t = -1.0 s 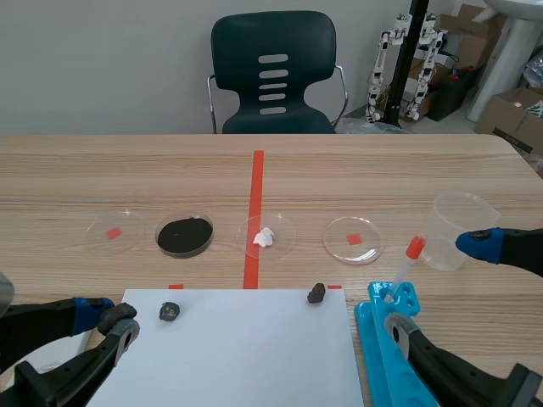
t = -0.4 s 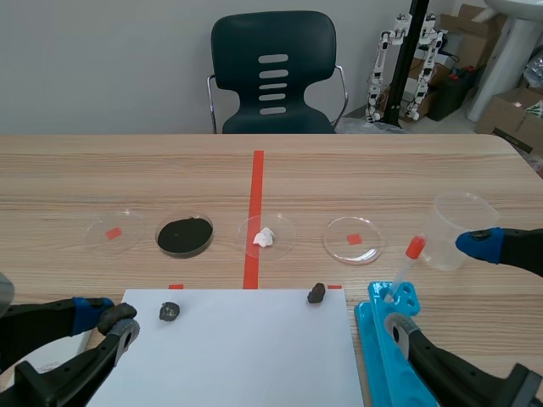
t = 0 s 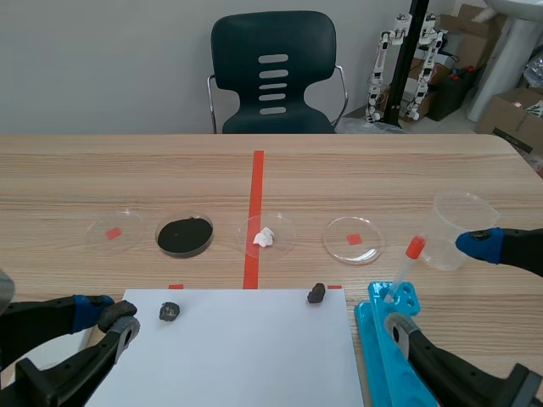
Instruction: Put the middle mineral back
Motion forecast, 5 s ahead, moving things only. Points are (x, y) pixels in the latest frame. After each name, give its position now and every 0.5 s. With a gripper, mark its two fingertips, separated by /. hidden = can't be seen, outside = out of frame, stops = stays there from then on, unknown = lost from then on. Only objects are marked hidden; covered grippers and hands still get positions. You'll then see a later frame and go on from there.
dark brown mineral: (117, 315) (195, 265) (262, 281) (240, 298) stops
robot's left gripper: (116, 314)/(127, 323) (189, 269)/(200, 276) (263, 280)/(272, 284) (242, 300)/(250, 303) (239, 304)/(249, 308) (219, 293)/(281, 315) (211, 265)/(276, 292) stops

